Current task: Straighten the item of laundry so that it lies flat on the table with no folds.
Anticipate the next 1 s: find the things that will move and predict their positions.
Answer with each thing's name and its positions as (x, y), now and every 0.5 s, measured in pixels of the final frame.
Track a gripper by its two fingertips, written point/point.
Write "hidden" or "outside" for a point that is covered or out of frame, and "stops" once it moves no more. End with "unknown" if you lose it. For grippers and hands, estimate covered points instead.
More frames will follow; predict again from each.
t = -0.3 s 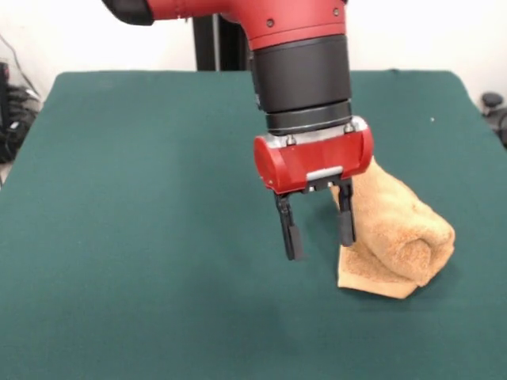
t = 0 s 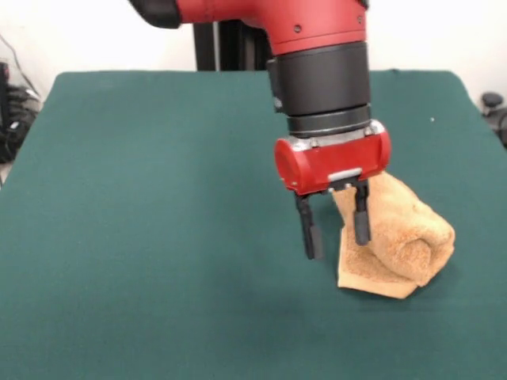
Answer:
gripper: (367, 240)/(332, 251) (395, 236)/(365, 247) (392, 230)/(367, 239)

